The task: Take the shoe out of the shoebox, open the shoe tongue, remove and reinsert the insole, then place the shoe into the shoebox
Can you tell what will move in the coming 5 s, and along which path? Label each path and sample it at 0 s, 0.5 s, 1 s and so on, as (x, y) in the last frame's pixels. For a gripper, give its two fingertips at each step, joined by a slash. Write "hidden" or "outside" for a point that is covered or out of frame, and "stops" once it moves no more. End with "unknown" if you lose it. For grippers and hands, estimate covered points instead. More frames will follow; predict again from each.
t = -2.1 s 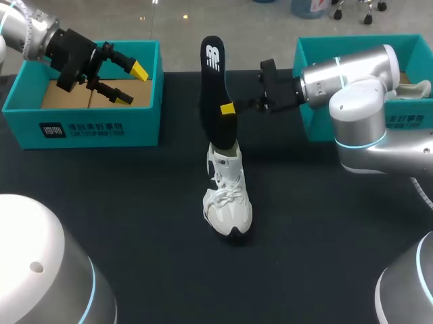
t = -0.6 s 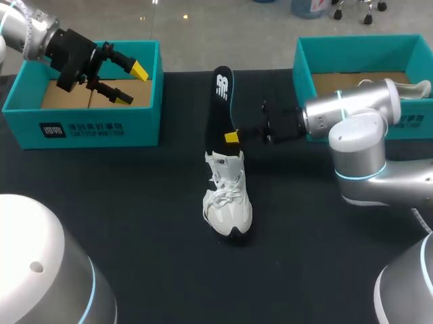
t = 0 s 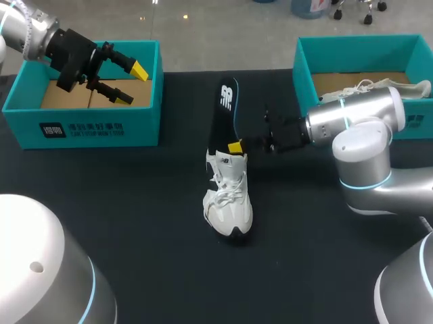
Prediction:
black insole: (225, 130) (225, 132) (223, 130) (222, 136) (222, 140) (222, 144) (223, 152) (223, 155) (223, 159) (224, 162) (223, 162)
robot's right gripper: (229, 149)/(229, 149) (226, 145)/(229, 139) (226, 140)/(227, 136) (226, 145)/(226, 144) (226, 153)/(226, 152) (223, 141)/(224, 138) (225, 149)/(225, 148) (224, 148)/(224, 147) (223, 150)/(223, 150) (227, 156)/(227, 156) (222, 147)/(223, 147)

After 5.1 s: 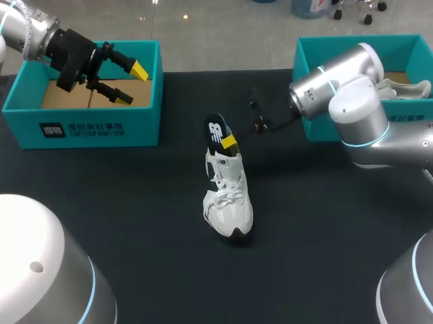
black insole: (223, 162) (223, 167) (224, 169) (225, 171) (226, 176) stops
robot's right gripper: (222, 146)/(223, 146) (225, 151)/(225, 151) (224, 155)/(225, 154) (220, 145)/(221, 145) (222, 154)/(223, 153) (222, 156)/(223, 156) (218, 146)/(223, 144) (219, 150)/(220, 149) (217, 151)/(219, 150) (215, 151)/(224, 145) (221, 139)/(235, 133)

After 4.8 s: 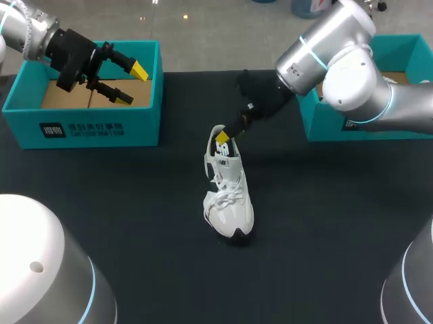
robot's right gripper: (218, 144)/(229, 137) (226, 135)/(238, 131) (232, 133)/(233, 133) (234, 137)/(234, 137) (235, 144)/(235, 144) (227, 150)/(227, 150) (226, 161)/(226, 161) (224, 155)/(224, 155) (223, 160)/(223, 160) (229, 168)/(229, 168) (225, 173)/(225, 173)

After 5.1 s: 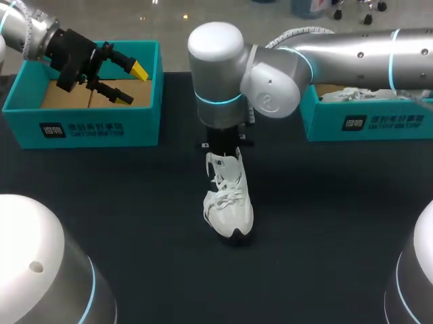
robot's right gripper: (225, 171)/(225, 171) (230, 159)/(230, 159) (227, 170)/(227, 170) (223, 157)/(223, 157) (232, 152)/(232, 152) (228, 161)/(228, 161) (224, 163)/(224, 163) (222, 164)/(222, 164) (228, 151)/(228, 151) (233, 152)/(233, 152) (231, 157)/(231, 157)

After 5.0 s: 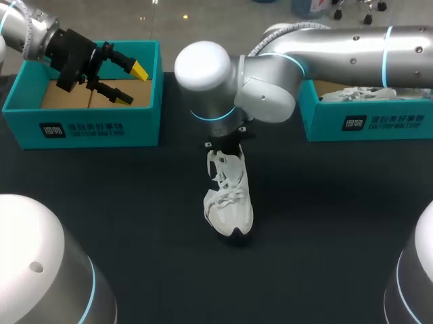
robot's right gripper: (231, 157)/(231, 157) (228, 160)/(228, 160) (231, 159)/(231, 159) (232, 171)/(232, 171) (233, 167)/(233, 167) (233, 162)/(233, 162) (225, 162)/(237, 162) (212, 164)/(245, 162) (211, 165)/(244, 163) (210, 169)/(245, 166) (213, 175)/(248, 172)

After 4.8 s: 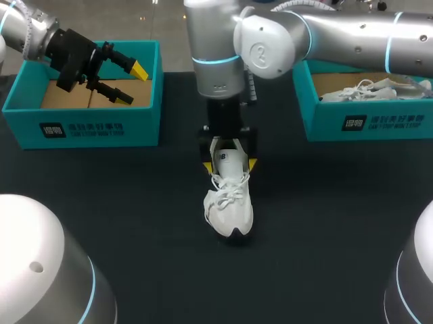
robot's right gripper: (213, 172)/(247, 169) (213, 177)/(249, 174) (214, 177)/(248, 175) (229, 178)/(235, 177) (234, 169)/(234, 169) (234, 166)/(234, 166) (225, 161)/(225, 161) (225, 155)/(225, 155) (227, 148)/(227, 148) stops

